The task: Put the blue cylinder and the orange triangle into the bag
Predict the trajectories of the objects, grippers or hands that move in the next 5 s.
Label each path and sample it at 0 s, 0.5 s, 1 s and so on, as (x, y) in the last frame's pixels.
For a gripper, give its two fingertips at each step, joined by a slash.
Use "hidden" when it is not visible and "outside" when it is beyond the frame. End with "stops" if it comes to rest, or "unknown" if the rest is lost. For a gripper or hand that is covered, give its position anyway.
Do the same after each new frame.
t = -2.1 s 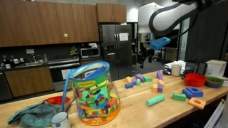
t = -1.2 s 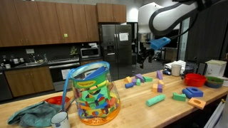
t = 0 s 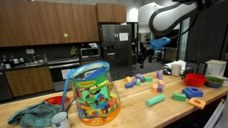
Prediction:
gripper: (150, 63)/(142, 68) (150, 66)/(142, 71) (151, 72)/(143, 77) (152, 79)/(144, 85) (144, 84)/(136, 87) (141, 82)/(133, 86) (141, 82)/(133, 86) (137, 83)/(129, 87) (130, 81)/(121, 85) (129, 75)/(120, 77) (132, 76)/(123, 77)

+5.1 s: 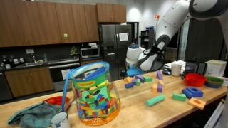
gripper: (132, 77)/(124, 79) (132, 78)/(123, 80) (132, 78)/(123, 80) (131, 79)/(122, 81) (129, 82)/(120, 82) (129, 78)/(120, 78) (135, 80)/(126, 80) (138, 83)/(129, 84) (136, 87)/(127, 87) (135, 88)/(127, 88) (132, 87)/(124, 87)

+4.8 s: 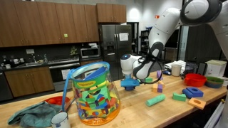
blue cylinder block: (129, 87) (126, 79) (123, 70) (118, 57) (112, 58) (108, 68) (104, 68) (99, 62) hidden hidden hidden
clear plastic bag of toy blocks: (95, 94) (95, 94) (95, 94) (95, 94) (95, 94) (94, 95) (91, 96) stops
gripper: (134, 88)/(126, 88) (130, 84)/(121, 84) (127, 72)/(119, 73) (123, 58)/(113, 58) (117, 59)/(107, 60) (113, 70)/(102, 71) (109, 70)/(98, 71) (104, 63)/(93, 62) (104, 62)/(91, 60) (106, 58)/(94, 56) (116, 55)/(107, 53)

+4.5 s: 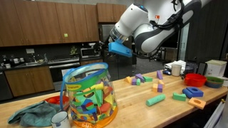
gripper: (107, 58)/(95, 55) (118, 56)/(108, 53) (130, 62)/(121, 62) (132, 67)/(123, 67) (131, 68)/(122, 68) (131, 68)/(122, 68) (131, 68)/(122, 69) (132, 68)/(124, 68) (137, 70)/(129, 71) (136, 73)/(128, 75) (134, 75)/(126, 76)

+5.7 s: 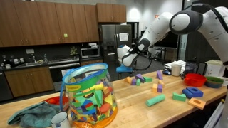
orange triangle block: (128, 80) (128, 80) (128, 80) (128, 81) (129, 81) (129, 81) (130, 80) (130, 76) (129, 75) (127, 72) (123, 68)
gripper: (130, 76)/(122, 76) (130, 74)/(122, 74) (131, 75)/(123, 75) (132, 77)/(124, 77) (135, 77)/(128, 79) (134, 78)/(128, 80) (132, 79)/(128, 80) (132, 75)/(128, 76) (133, 73)/(129, 74) (127, 73)/(123, 74) (123, 67)/(118, 67)

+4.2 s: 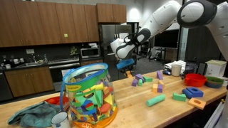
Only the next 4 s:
orange triangle block: (129, 75) (125, 70) (122, 66) (118, 63) (113, 62) (107, 60) (103, 62) (99, 67) (96, 72)
gripper: (132, 73)/(127, 75) (125, 70)/(120, 71) (123, 64)/(118, 65) (122, 62)/(118, 64) (117, 62)/(112, 63) (110, 60)/(105, 59) (107, 64)/(102, 62) (94, 61)/(89, 58) (101, 55)/(94, 51)

